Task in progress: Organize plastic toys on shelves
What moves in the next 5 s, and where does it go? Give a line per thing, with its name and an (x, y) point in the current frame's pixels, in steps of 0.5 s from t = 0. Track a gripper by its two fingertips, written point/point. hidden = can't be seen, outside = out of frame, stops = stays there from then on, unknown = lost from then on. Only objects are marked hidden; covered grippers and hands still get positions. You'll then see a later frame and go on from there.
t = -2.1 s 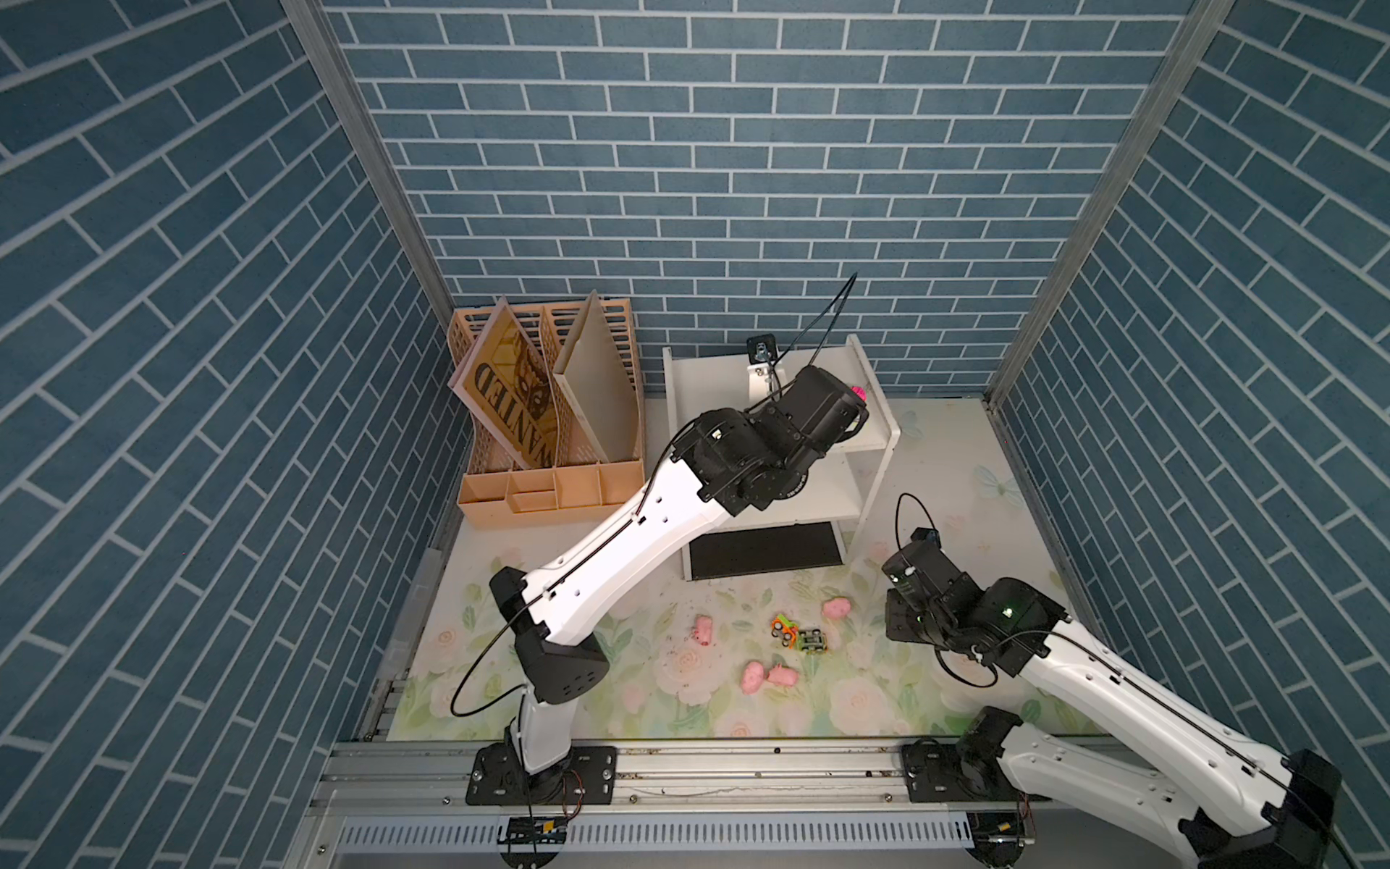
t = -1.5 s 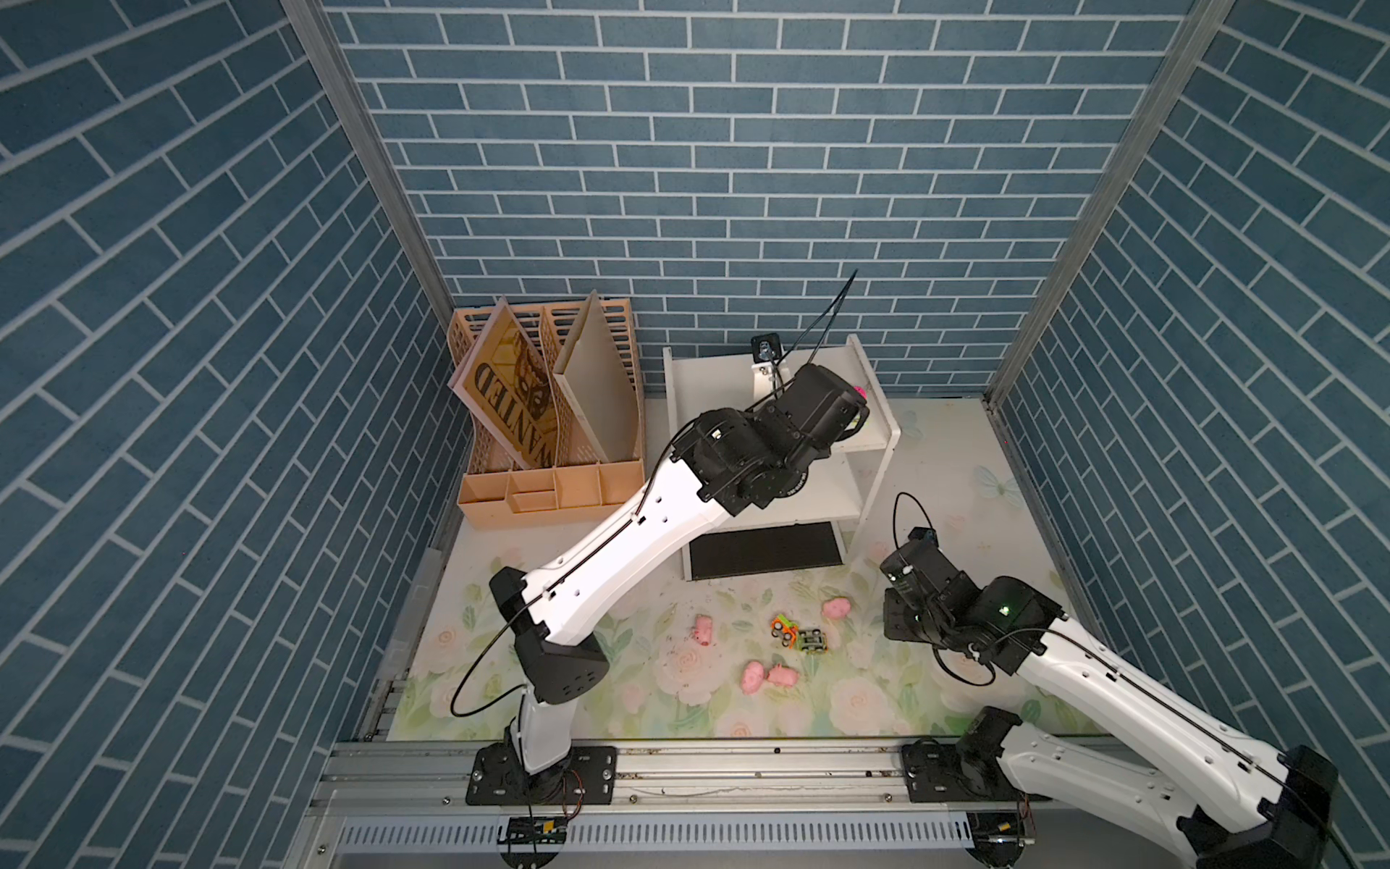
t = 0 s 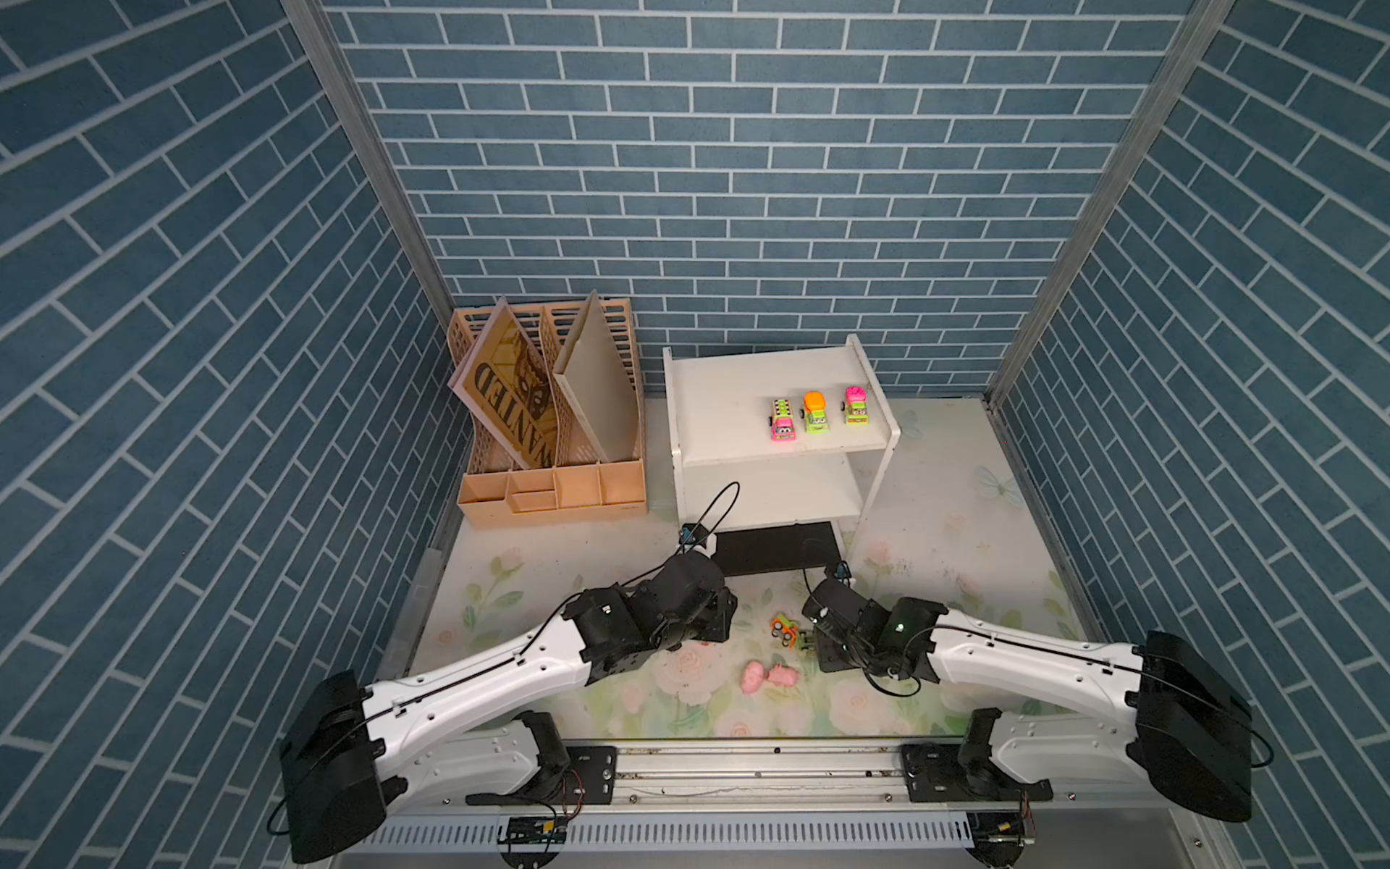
robot's left gripper: (717, 601)/(736, 603) (732, 598)/(749, 601) (732, 599)/(751, 602) (733, 599)/(751, 602) (733, 599)/(752, 603) (736, 602)/(755, 606) stops
robot's right gripper: (822, 643)/(834, 642) (814, 644)/(826, 642) (818, 682)/(829, 680) (817, 642)/(828, 641) (821, 678)/(831, 675) (820, 654)/(831, 653) (822, 651)/(834, 650) (833, 679)/(845, 677) (818, 624)/(830, 624) stops

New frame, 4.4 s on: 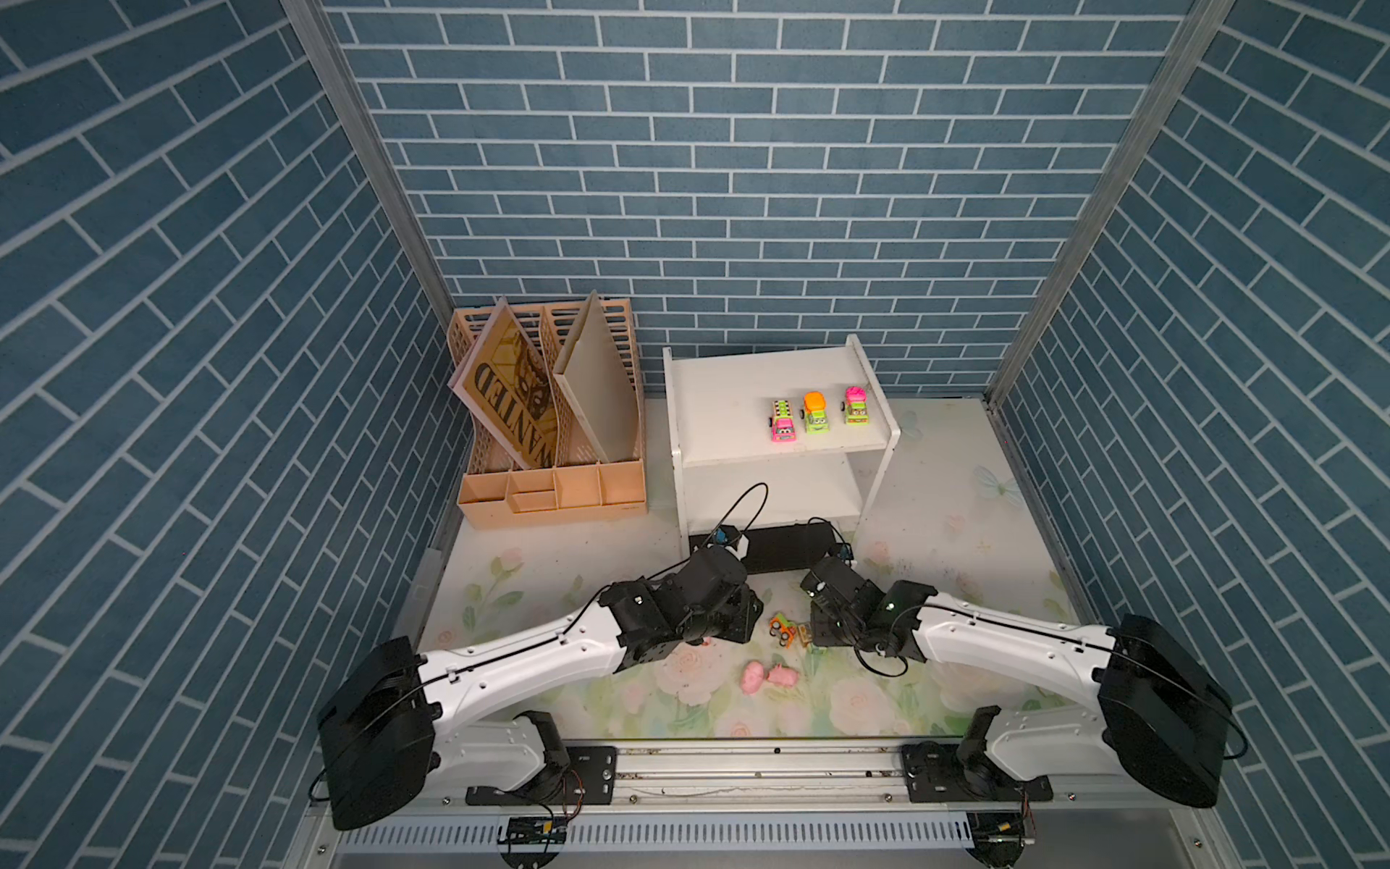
green toy truck with red and gray back: (808, 637) (808, 637) (810, 637) (818, 642) (832, 656) hidden hidden hidden hidden hidden hidden
robot's left gripper: (744, 604)/(762, 608) (744, 607)/(763, 611) (745, 608)/(764, 612) (745, 608)/(764, 612) (744, 609)/(765, 613) (743, 608)/(766, 613) (743, 608)/(765, 612) (736, 597)/(761, 602) (646, 586)/(682, 581) (629, 607)/(665, 600) (635, 606)/(671, 599)
robot's right gripper: (819, 621)/(831, 620) (830, 630)/(842, 630) (816, 623)/(828, 623) (835, 631)/(847, 632) (825, 627)/(846, 625) (817, 652)/(847, 648) (822, 656)/(844, 655) (819, 643)/(835, 642) (696, 640)/(712, 635) (705, 667)/(721, 663) (700, 658)/(724, 653)

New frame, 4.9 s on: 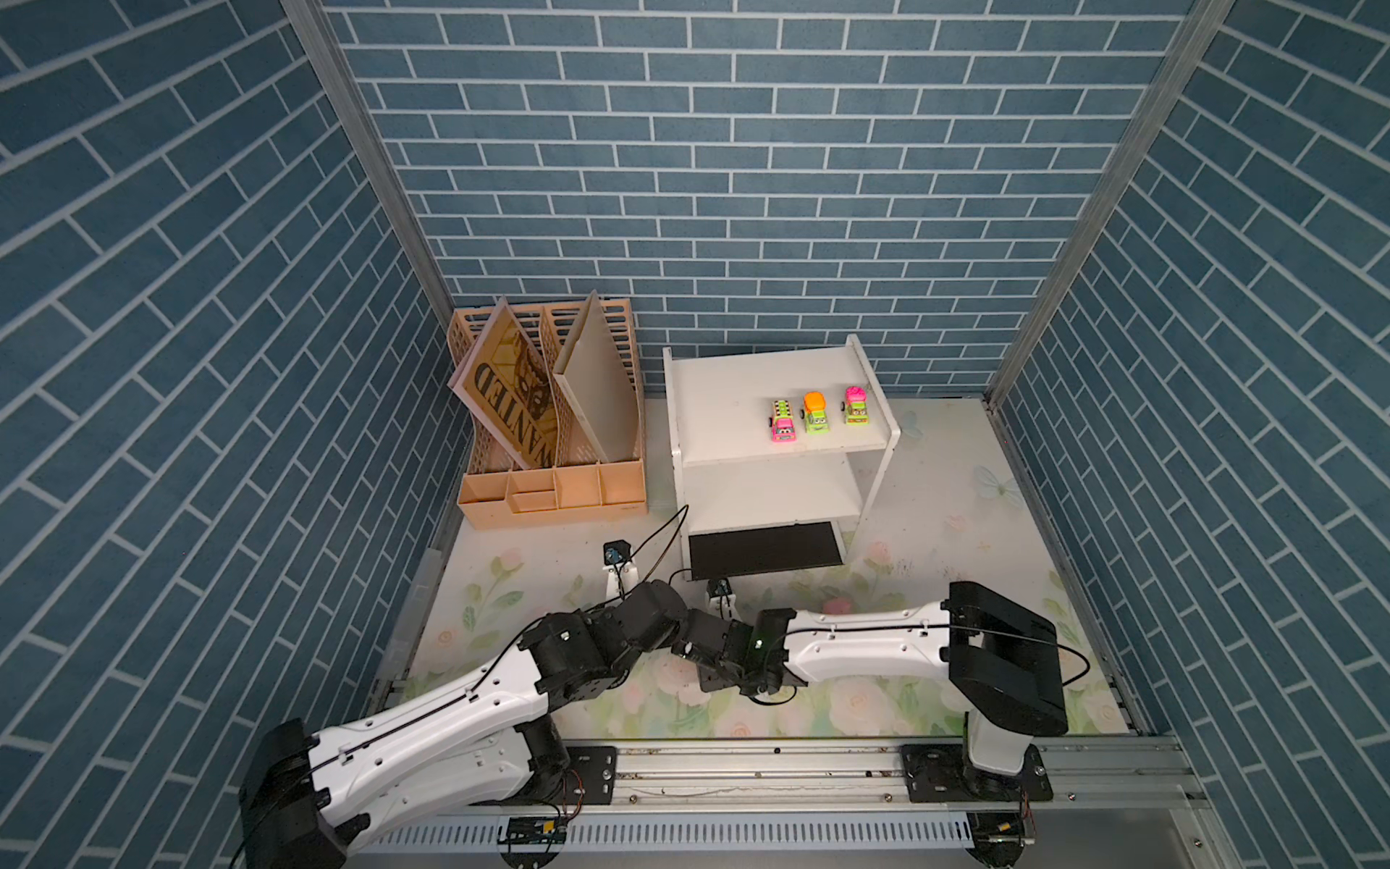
robot's left gripper: (632, 608)/(669, 601) (659, 612)/(694, 606) (710, 647)/(743, 643) (701, 655)/(732, 650) (711, 665)/(740, 661) (708, 668)/(737, 665) (712, 695)/(739, 693) (716, 701)/(733, 701) (743, 627)/(763, 626) (758, 459)/(780, 456) (737, 405)/(758, 402)
robot's right gripper: (704, 663)/(726, 658) (744, 627)/(768, 626) (799, 629)/(823, 630) (804, 634)/(827, 635) (804, 635)/(827, 636) (805, 637)/(828, 639) (807, 640)/(830, 641) (807, 640)/(830, 642) (810, 638)/(832, 640) stops

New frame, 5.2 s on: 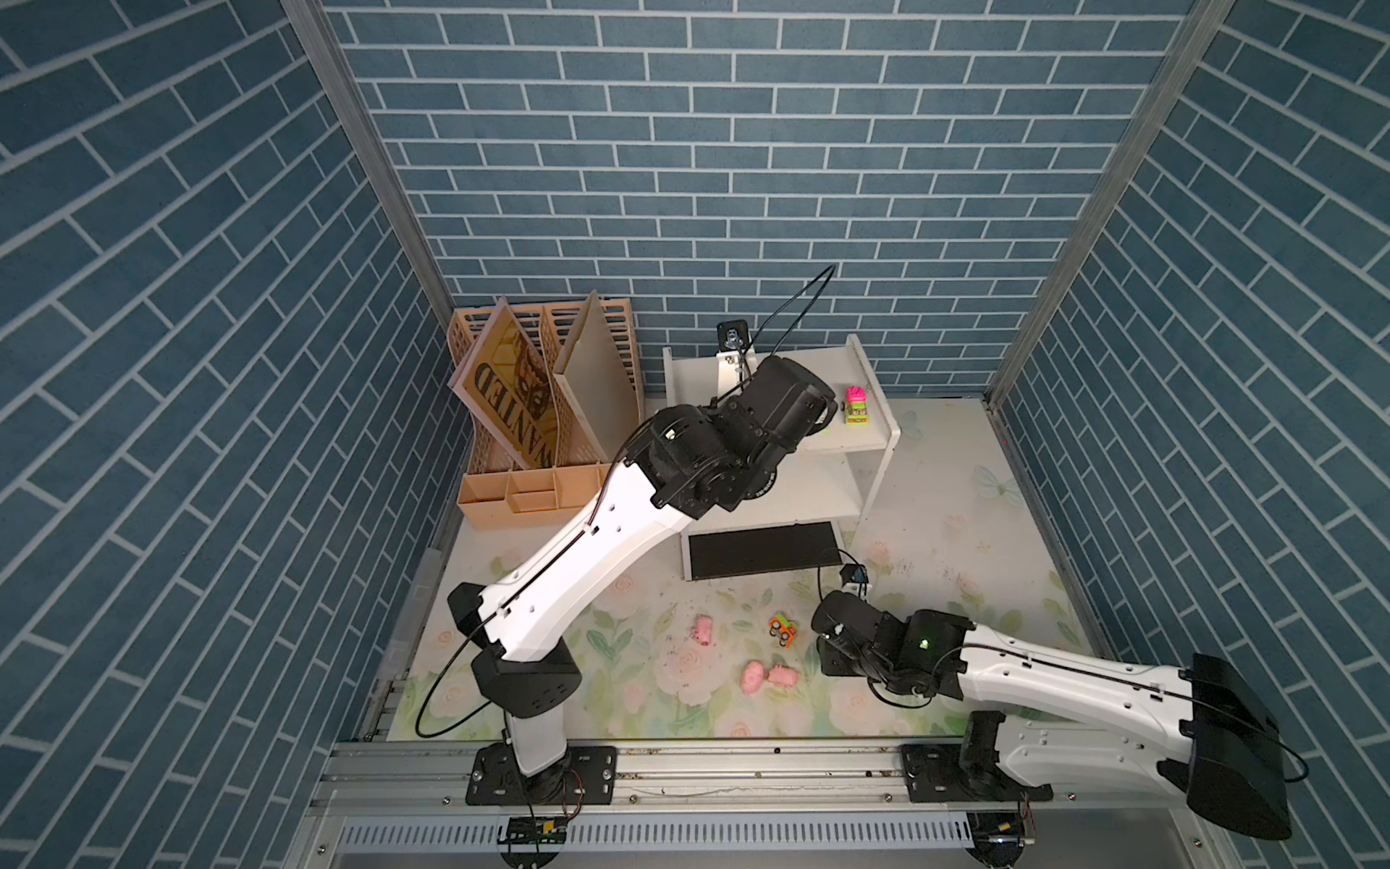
robot's left gripper: (738, 404)/(758, 401) (732, 411)/(761, 408) (735, 408)/(755, 406) (735, 404)/(757, 401) (734, 399)/(757, 395) (724, 384)/(763, 378) (626, 454)/(665, 442) (636, 575)/(669, 568) (654, 575)/(687, 568) stops
robot's right gripper: (818, 643)/(841, 645) (817, 644)/(840, 645) (818, 644)/(841, 645) (820, 643)/(843, 644) (820, 642)/(843, 643) (815, 633)/(838, 634) (775, 615)/(797, 612) (790, 626)/(811, 623) (784, 628)/(804, 624) (769, 632)/(793, 628) (757, 625)/(780, 619)

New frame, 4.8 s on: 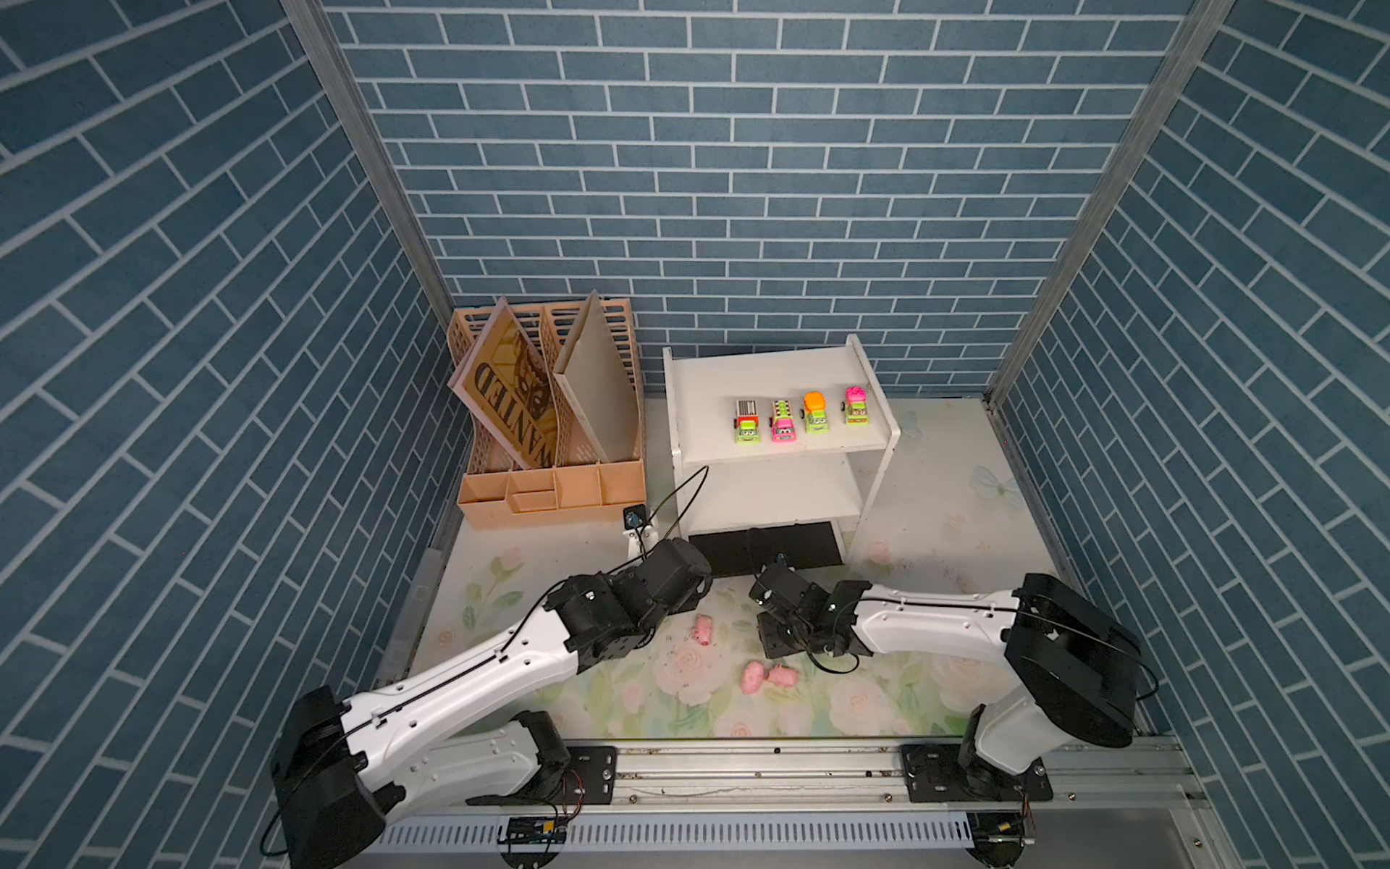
robot's left gripper: (655, 575)/(688, 569) (657, 577)/(689, 570) (705, 596)/(737, 594) (768, 616)/(804, 615) (763, 626)/(794, 626) (765, 631)/(790, 631) (764, 635)/(779, 636) (759, 580)/(777, 579) (754, 457)/(774, 455) (699, 413)/(718, 410) (699, 431)/(724, 429)
robot's right gripper: (760, 635)/(784, 629) (759, 616)/(782, 611) (776, 597)/(799, 595) (832, 613)/(857, 614) (840, 618)/(865, 619) (841, 620)/(865, 621) (840, 622)/(862, 623) stops

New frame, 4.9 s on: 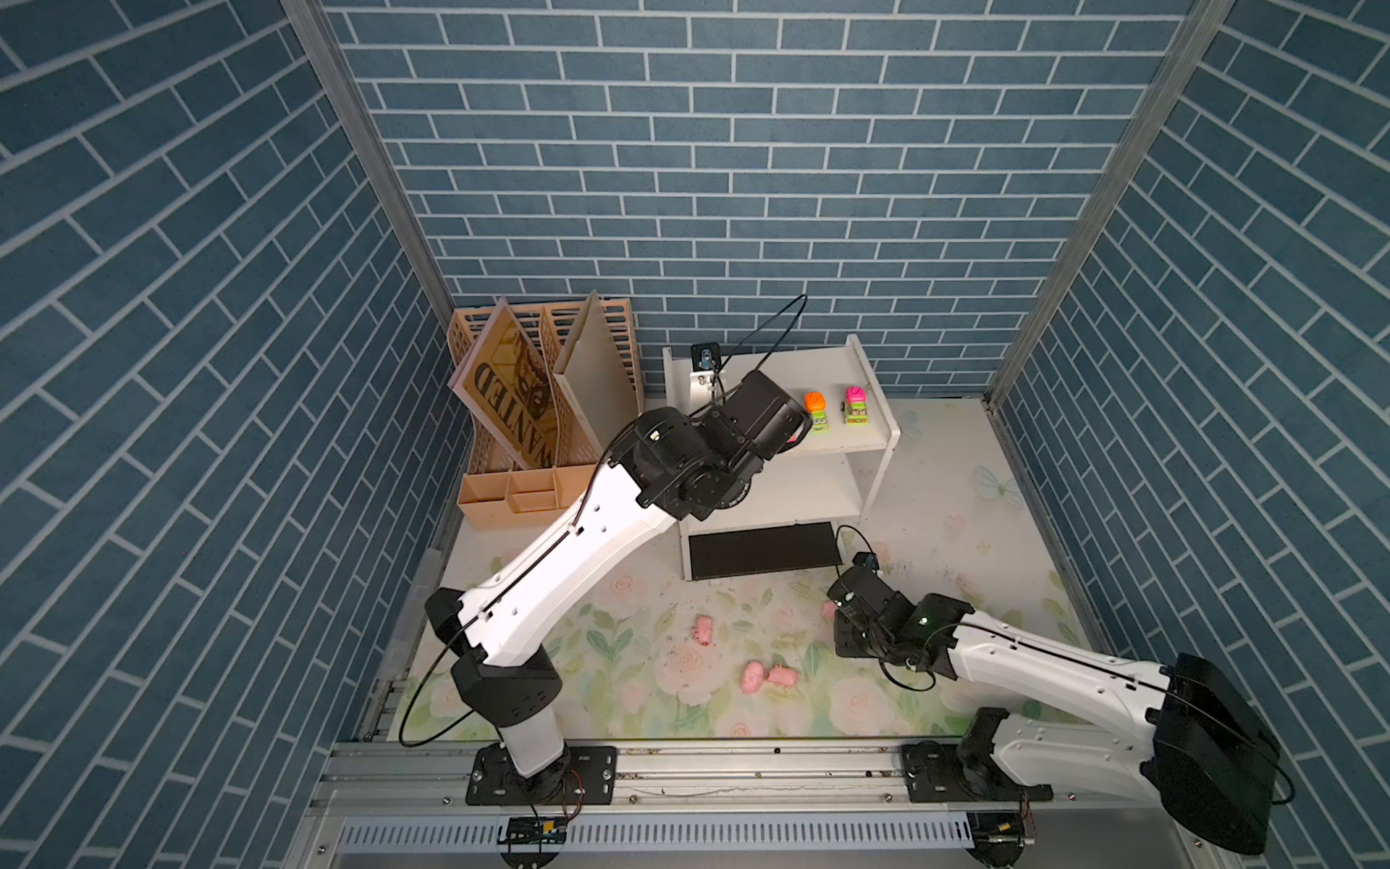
robot's left gripper: (702, 430)/(722, 428) (696, 433)/(729, 430) (687, 413)/(721, 409) (694, 423)/(716, 421) (699, 410)/(718, 407) (693, 418)/(721, 415) (682, 390)/(716, 384) (615, 487)/(651, 478) (642, 592)/(671, 586) (647, 605)/(677, 597) (653, 598)/(684, 591)
robot's right gripper: (836, 630)/(857, 631) (834, 630)/(856, 631) (829, 622)/(850, 622) (829, 622)/(850, 623) (829, 622)/(850, 623) (829, 622)/(850, 623) (825, 608)/(846, 608) (819, 606)/(838, 604) (730, 626)/(746, 621) (701, 625)/(715, 621) (713, 629)/(738, 623)

